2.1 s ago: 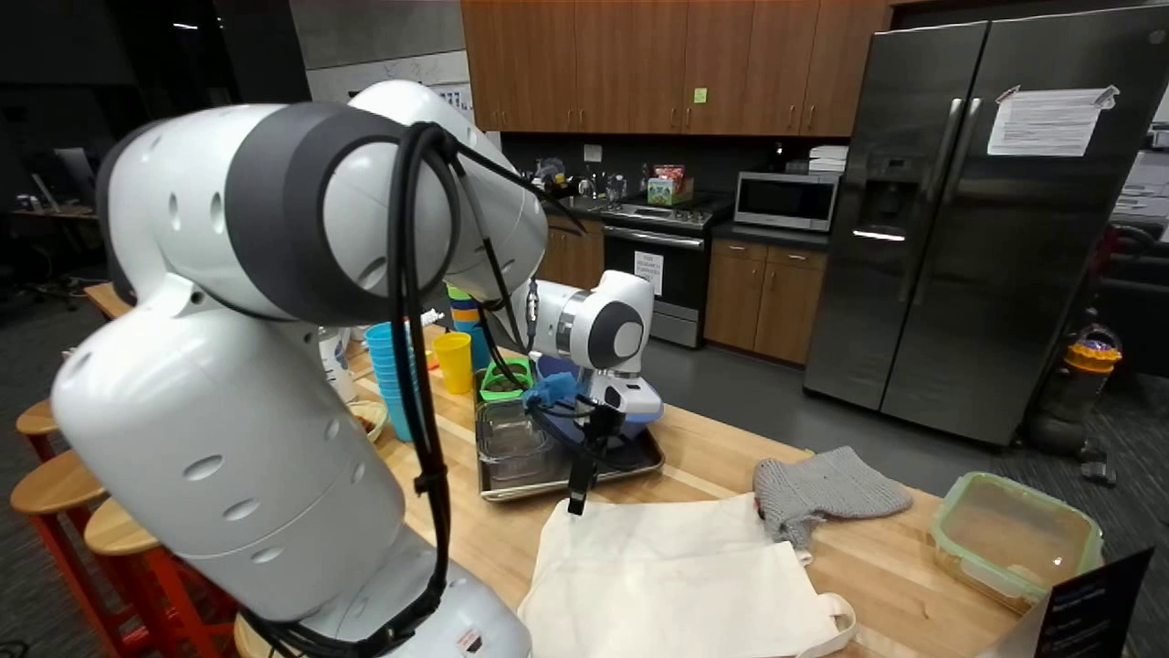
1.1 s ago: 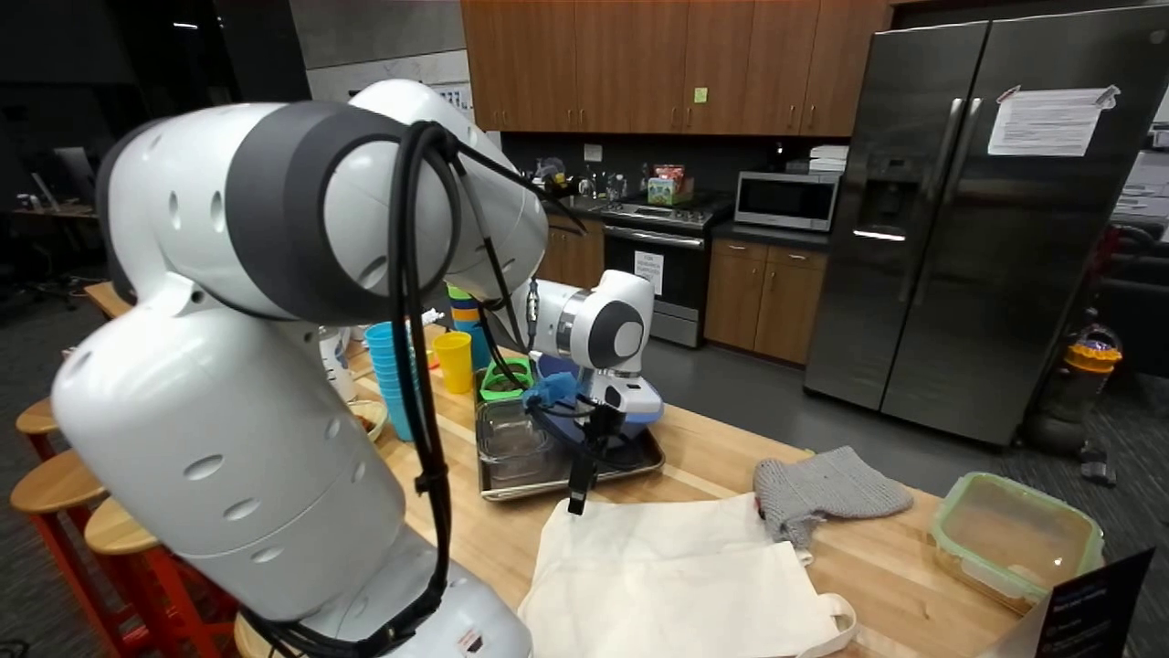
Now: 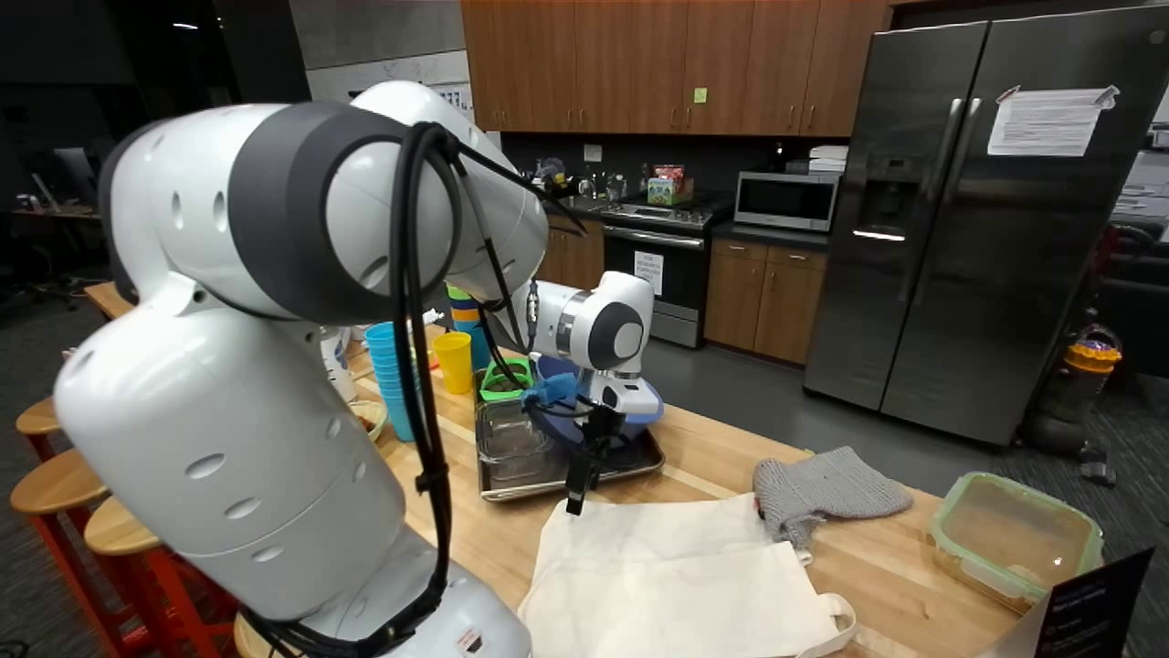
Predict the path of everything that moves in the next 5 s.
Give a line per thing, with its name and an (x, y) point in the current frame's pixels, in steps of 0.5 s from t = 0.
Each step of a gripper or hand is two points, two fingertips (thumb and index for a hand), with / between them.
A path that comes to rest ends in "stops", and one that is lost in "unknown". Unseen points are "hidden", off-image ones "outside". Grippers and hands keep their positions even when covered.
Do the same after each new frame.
gripper: (574, 513)/(589, 490) (577, 512)/(602, 492) (552, 502)/(577, 485) (539, 487)/(562, 472) (539, 487)/(562, 472) (539, 487)/(562, 472) (539, 487)/(562, 472) (537, 489)/(561, 474) (515, 487)/(545, 488) (508, 469)/(543, 483) (564, 490)/(599, 483)

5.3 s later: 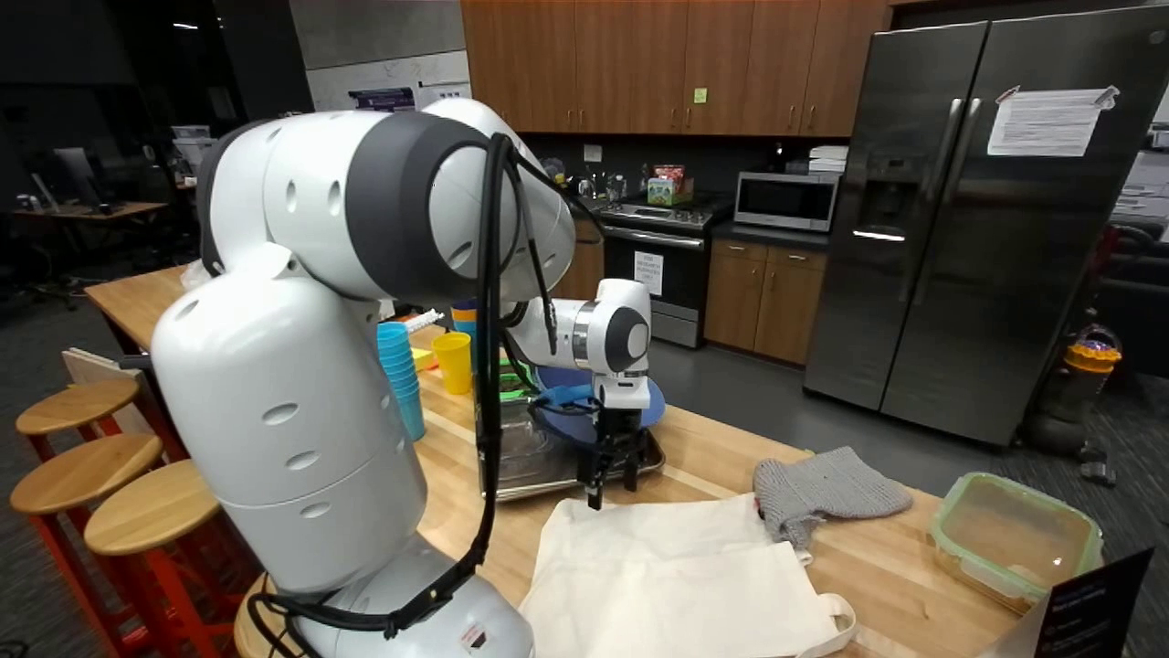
gripper: (596, 508)/(628, 491) (645, 510)/(666, 478) (668, 494)/(683, 454) (666, 498)/(684, 458) (647, 525)/(679, 490) (630, 531)/(670, 502) (630, 532)/(669, 503) (620, 537)/(662, 512) (596, 541)/(645, 525) (603, 541)/(638, 530) (619, 539)/(624, 538)

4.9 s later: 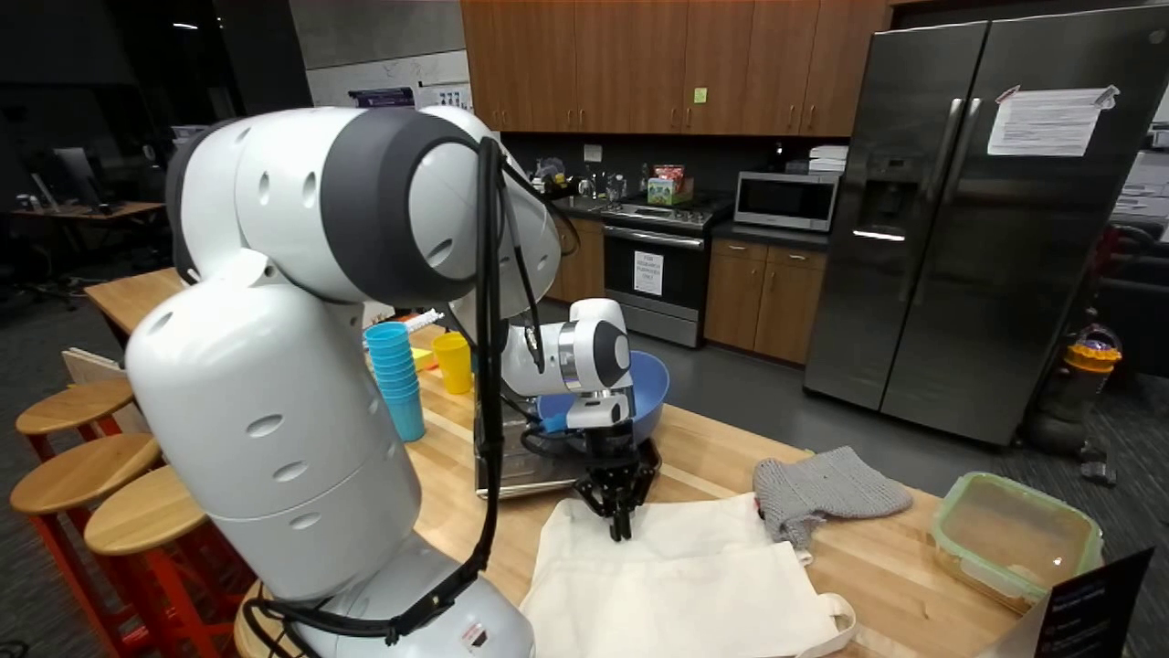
gripper: (617, 540)/(626, 537) (615, 543)/(623, 541) (612, 544)/(626, 540) (596, 546)/(631, 537) (567, 538)/(620, 533) (563, 531)/(616, 530) (563, 531)/(617, 530) stops

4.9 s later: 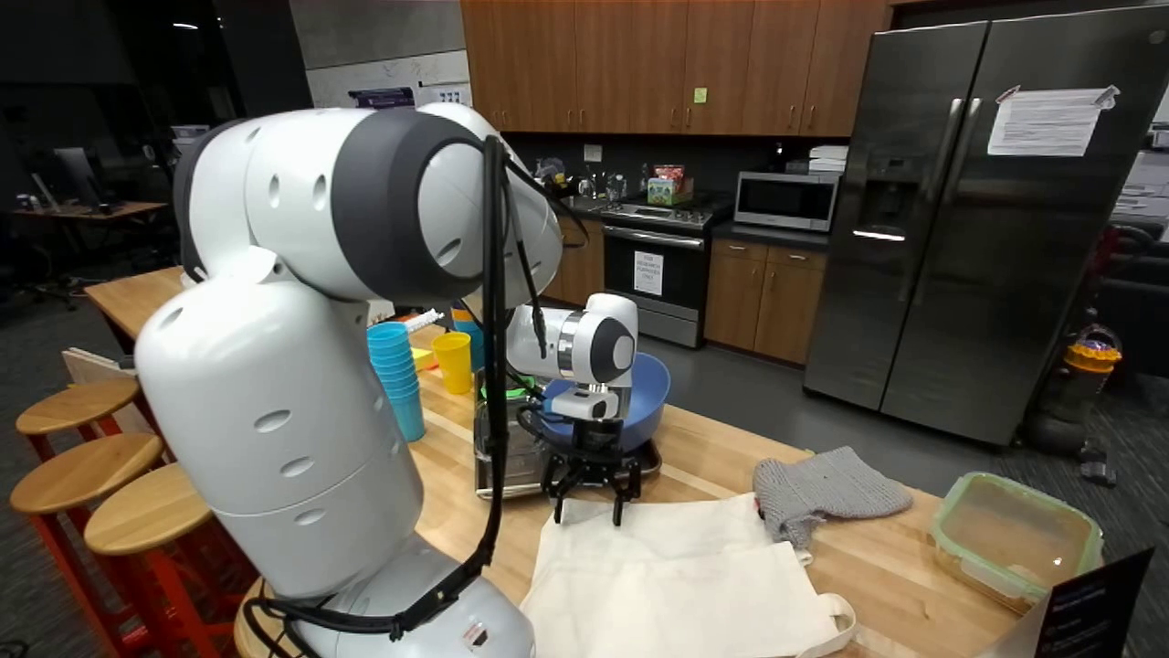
gripper: (560, 522)/(614, 524) (565, 529)/(607, 531) (583, 543)/(594, 544) (583, 550)/(583, 550) (563, 546)/(581, 549) stops

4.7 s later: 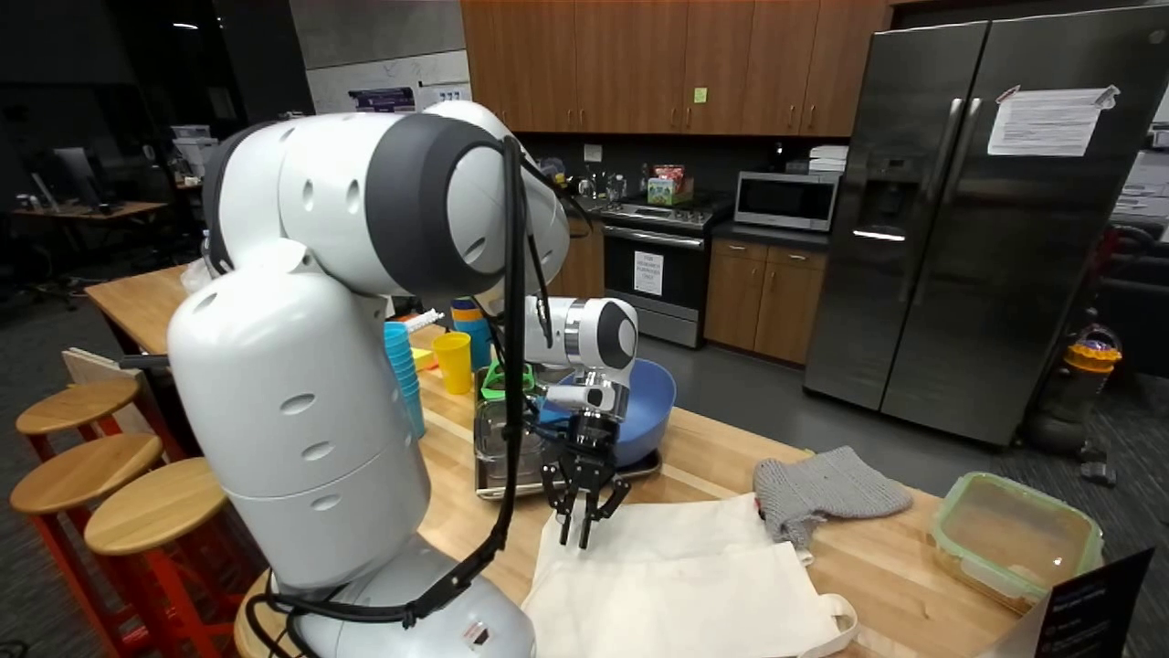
human hand: outside outside outside outside outside (374, 584)/(408, 540) (542, 576)/(548, 534) (536, 587)/(539, 540) (526, 573)/(528, 536) (538, 559)/(546, 525) (557, 562)/(558, 532)

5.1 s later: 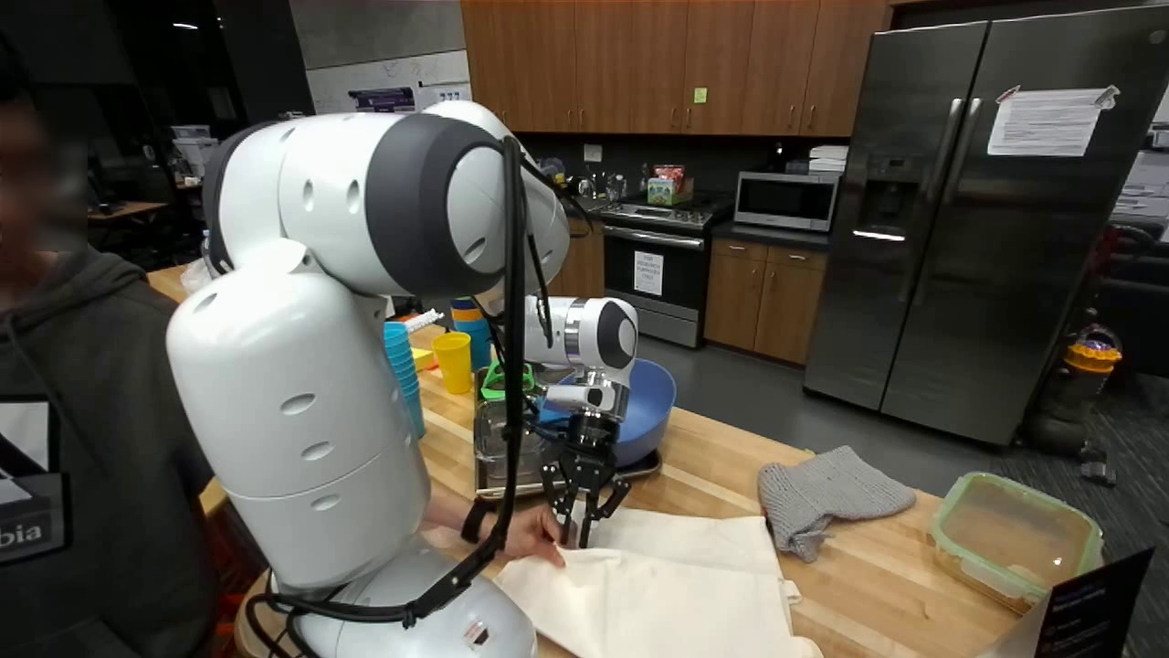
human hand: (563, 563)/(561, 536) (560, 540)/(563, 518) (557, 517)/(564, 501) outside outside outside outside outside outside outside outside

